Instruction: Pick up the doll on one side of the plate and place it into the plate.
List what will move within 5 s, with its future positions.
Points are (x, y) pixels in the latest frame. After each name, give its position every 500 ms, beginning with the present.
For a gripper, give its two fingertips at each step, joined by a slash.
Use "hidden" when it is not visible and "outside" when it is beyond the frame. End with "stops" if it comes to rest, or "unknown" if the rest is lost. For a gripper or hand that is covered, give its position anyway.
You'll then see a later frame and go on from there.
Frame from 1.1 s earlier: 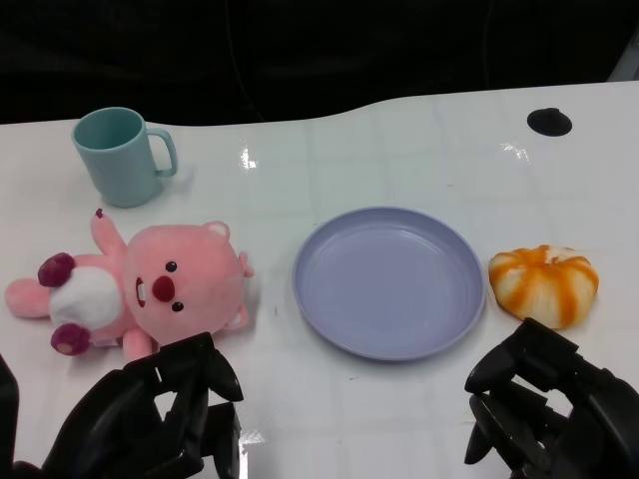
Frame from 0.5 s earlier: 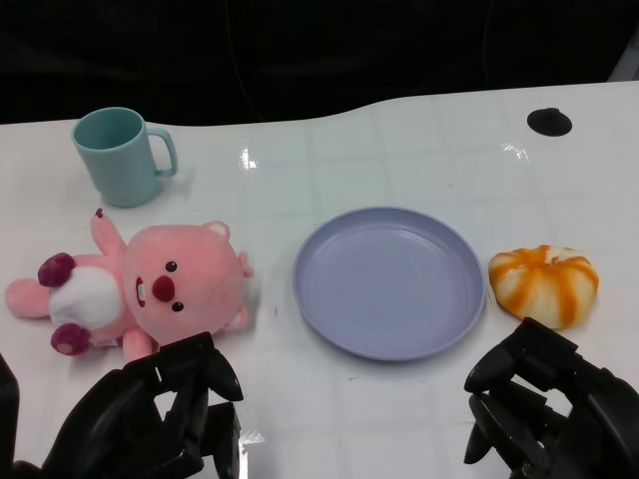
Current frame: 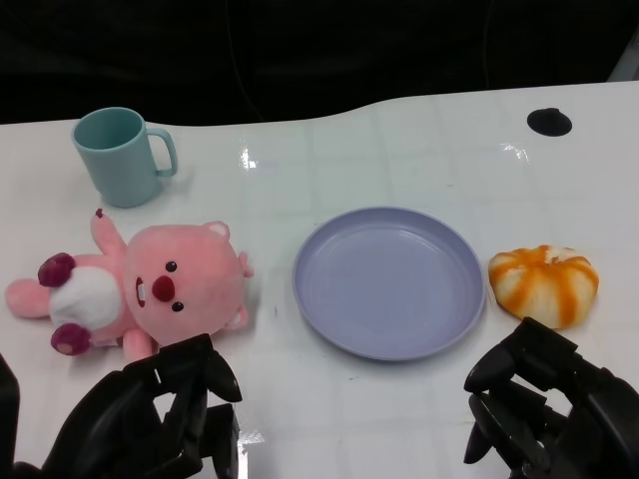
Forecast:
pink plush doll: (143, 288) (143, 288) (143, 288) (143, 288) (143, 288) (142, 287) (138, 282) (133, 276) (132, 273) (138, 269) (165, 240)
left gripper: (232, 477)/(239, 401) (234, 469)/(233, 382) (233, 392)/(235, 310) (185, 331)/(206, 242) (151, 328)/(158, 211) (117, 326)/(133, 220) (112, 321)/(125, 230) (108, 316)/(117, 240) (104, 317)/(113, 247) (107, 315)/(113, 244) (135, 281)/(135, 215)
right gripper: (466, 463)/(466, 388) (465, 459)/(464, 386) (460, 462)/(458, 389) (460, 462)/(458, 389) (460, 462)/(459, 389) (460, 463)/(459, 390) (461, 466)/(460, 392) (462, 469)/(460, 395) (462, 471)/(461, 396) (462, 471)/(461, 396) (456, 470)/(455, 395)

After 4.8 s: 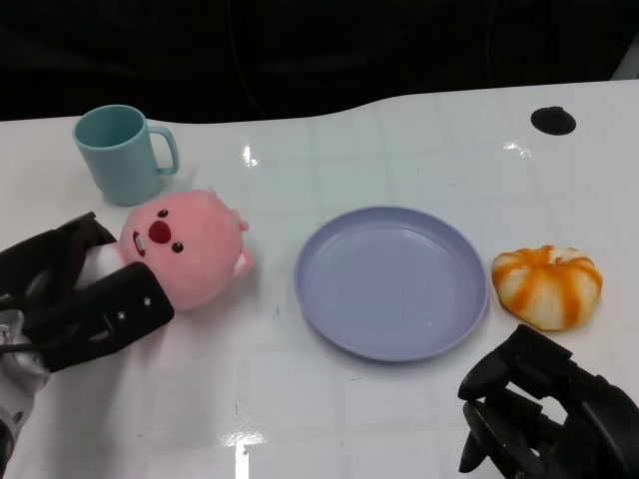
pink plush doll: (144, 261) (197, 209) (282, 211) (359, 222) (387, 241) (392, 250) (389, 250) stops
left gripper: (115, 301)/(112, 237) (166, 251)/(170, 182) (248, 250)/(261, 181) (322, 259)/(335, 190) (345, 268)/(364, 202) (342, 272)/(364, 199) (331, 272)/(351, 187) (318, 275)/(338, 185) (293, 288)/(319, 225) (269, 315)/(297, 270) (245, 395)/(258, 339)
right gripper: (461, 471)/(459, 396) (449, 469)/(448, 393) (446, 466)/(445, 391) (449, 473)/(446, 398) (447, 477)/(442, 403) (446, 477)/(441, 404) (447, 477)/(442, 404) (448, 476)/(443, 403) (449, 475)/(444, 403) stops

